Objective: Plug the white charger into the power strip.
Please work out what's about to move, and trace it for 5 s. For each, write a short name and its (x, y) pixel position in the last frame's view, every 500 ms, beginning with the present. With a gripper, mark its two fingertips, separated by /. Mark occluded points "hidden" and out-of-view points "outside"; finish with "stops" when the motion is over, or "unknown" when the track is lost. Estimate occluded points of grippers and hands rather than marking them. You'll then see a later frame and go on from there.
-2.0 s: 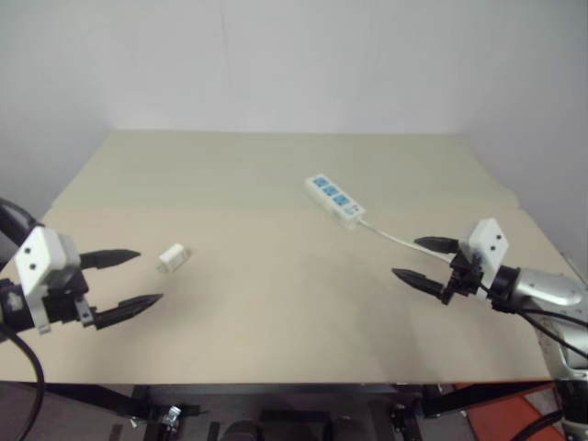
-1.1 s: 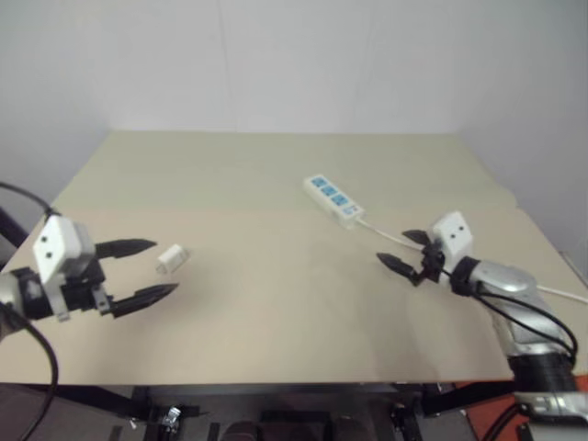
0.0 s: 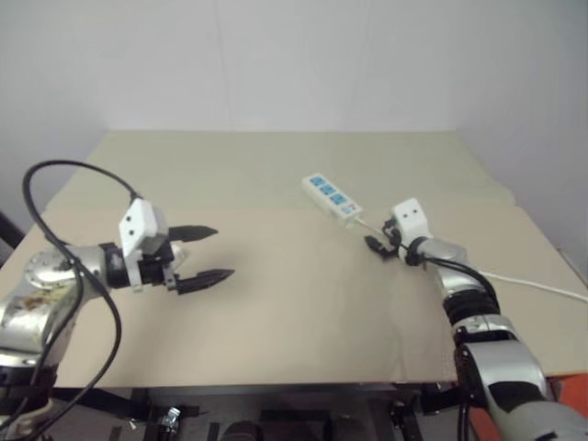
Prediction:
white power strip with blue sockets: (332, 199) (330, 198) (325, 200) (328, 221) (327, 226) (320, 234) (311, 250) stops
left gripper: (219, 232)/(235, 270) (220, 233)/(235, 273) (220, 234)/(235, 274) (219, 242)/(232, 283) stops
right gripper: (385, 226)/(365, 237) (381, 231)/(376, 235) (378, 233)/(372, 237) (372, 266)/(368, 268) (366, 257)/(362, 261) (353, 255)/(350, 259) (356, 266)/(353, 269) (349, 263)/(339, 270) (342, 259)/(325, 271) (335, 257)/(314, 271) (332, 255)/(310, 270)

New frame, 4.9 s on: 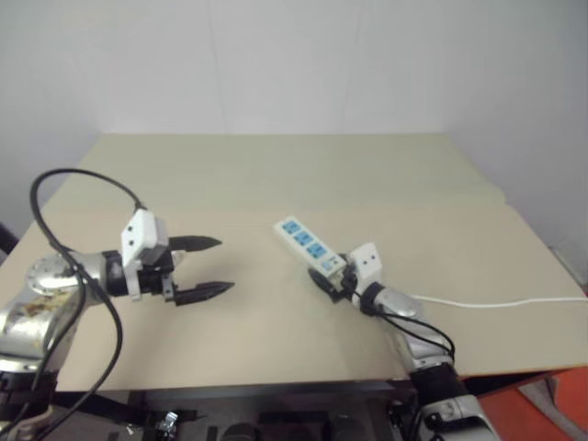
white power strip with blue sockets: (310, 250) (310, 255) (303, 285) (290, 303) (285, 305) (283, 304) (283, 305) (284, 306) (286, 309) stops
left gripper: (222, 243)/(235, 283) (215, 239)/(227, 281) (193, 229)/(202, 270) (174, 219)/(180, 256) (169, 226)/(158, 252) (167, 238)/(134, 250) (171, 253)/(135, 257) (179, 268)/(145, 263) (184, 269)/(151, 261) (183, 265)/(158, 256) (181, 261)/(161, 252)
right gripper: (331, 255)/(308, 269) (338, 255)/(317, 275) (334, 272)/(324, 304) (321, 286)/(316, 322) (316, 288)/(311, 324) (313, 288)/(308, 324) (313, 289)/(307, 325) (315, 291)/(308, 327) (318, 295)/(310, 332) stops

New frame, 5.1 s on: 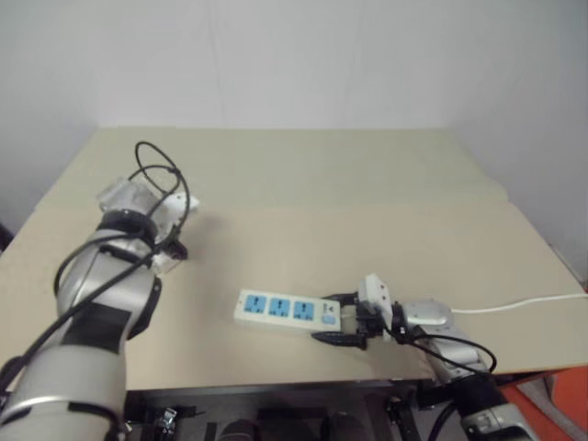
white charger: (167, 260) (229, 224) (283, 249) (304, 285) (305, 300) (307, 304) (300, 307) (303, 312) (300, 314) stops
left gripper: (181, 260)/(161, 252) (240, 210)/(246, 220) (296, 236)/(296, 253) (318, 273)/(318, 291) (319, 289)/(318, 308) (321, 293)/(321, 311) (312, 296)/(312, 314) (317, 302)/(316, 321) (314, 303)/(313, 322) stops

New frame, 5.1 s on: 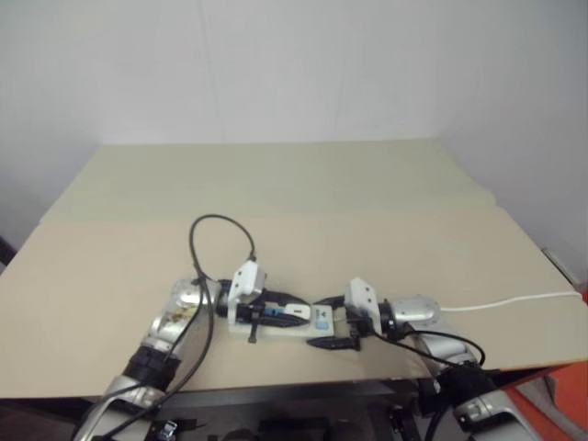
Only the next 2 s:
white charger: (298, 314) (298, 315) (299, 316) (302, 314) (309, 310)
left gripper: (311, 305)/(310, 322) (302, 303)/(302, 326) (293, 297)/(294, 332) (264, 282)/(264, 322) (220, 262)/(216, 301)
right gripper: (311, 303)/(306, 342) (312, 304)/(307, 342) (311, 305)/(306, 347) (330, 296)/(326, 338) (365, 281)/(362, 321)

